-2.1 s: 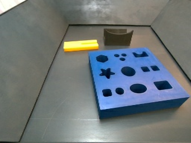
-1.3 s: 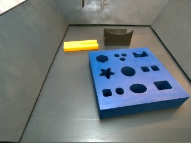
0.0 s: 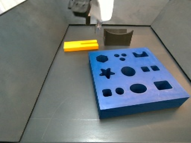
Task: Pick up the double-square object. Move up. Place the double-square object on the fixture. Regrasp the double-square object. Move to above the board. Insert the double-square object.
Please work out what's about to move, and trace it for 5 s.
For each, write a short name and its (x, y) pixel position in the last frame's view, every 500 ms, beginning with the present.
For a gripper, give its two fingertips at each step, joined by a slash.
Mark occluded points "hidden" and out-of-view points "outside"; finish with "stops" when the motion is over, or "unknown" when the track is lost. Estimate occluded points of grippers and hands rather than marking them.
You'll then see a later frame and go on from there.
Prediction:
yellow double-square peg: (81, 45) (81, 45) (81, 45) (81, 45) (81, 45) (80, 45) (80, 39) (80, 31) (79, 21) (79, 11) (82, 5)
gripper: (98, 34)/(89, 26) (94, 43)/(91, 34) (91, 52)/(93, 43) (91, 50)/(92, 46) (91, 50)/(93, 46) (91, 50)/(92, 45) (92, 44)/(93, 39) (92, 35)/(93, 31) (92, 26)/(93, 22) (92, 14)/(93, 11) (96, 7)/(95, 5)

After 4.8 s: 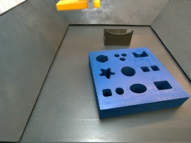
yellow double-square peg: (78, 4) (87, 6) (95, 7) (102, 7) (111, 2) (114, 0) (117, 0) (119, 1) (119, 7) (118, 18) (119, 28)
gripper: (92, 8)/(93, 5) (101, 7)/(98, 4) (109, 7)/(103, 5) (115, 5)/(107, 4) (118, 1)/(109, 2) (119, 1)/(110, 2) (121, 2)/(112, 2) (123, 2)/(114, 2) (120, 15)/(112, 15) (119, 26)/(111, 26) (123, 34)/(109, 34)

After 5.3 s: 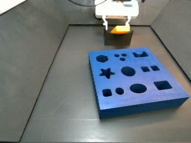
gripper: (125, 32)/(109, 32) (128, 22)/(110, 22) (131, 13)/(112, 12) (138, 1)/outside outside outside outside outside outside (136, 0)/outside (133, 15)/(113, 14)

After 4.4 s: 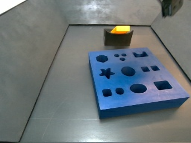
yellow double-square peg: (120, 32) (120, 32) (120, 31) (123, 26) (128, 18) (130, 13) hidden hidden hidden (100, 0) (92, 1)
gripper: outside (133, 12)/(113, 11) (131, 23)/(112, 23) (125, 29)/(117, 29) (132, 18)/(123, 19) (140, 5)/(130, 6) outside outside outside outside outside

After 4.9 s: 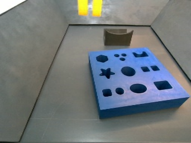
yellow double-square peg: (90, 1) (98, 1) (106, 1) (117, 4) (129, 9) (139, 11) (149, 11) (157, 10) (161, 15) (163, 25) (164, 32)
gripper: outside outside outside outside outside outside outside outside outside (175, 4)/(159, 6) (173, 16)/(159, 18)

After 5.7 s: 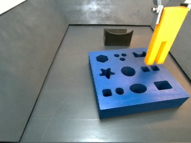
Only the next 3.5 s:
yellow double-square peg: (165, 38) (164, 42) (164, 45) (162, 45) (160, 45) (158, 46) (159, 51) (156, 60)
gripper: (174, 23)/(161, 24) (176, 27)/(163, 29) (172, 31)/(159, 32) (170, 31)/(158, 32) (168, 30)/(156, 31) (166, 30)/(153, 31) (168, 35)/(155, 37) (165, 50)/(152, 52)

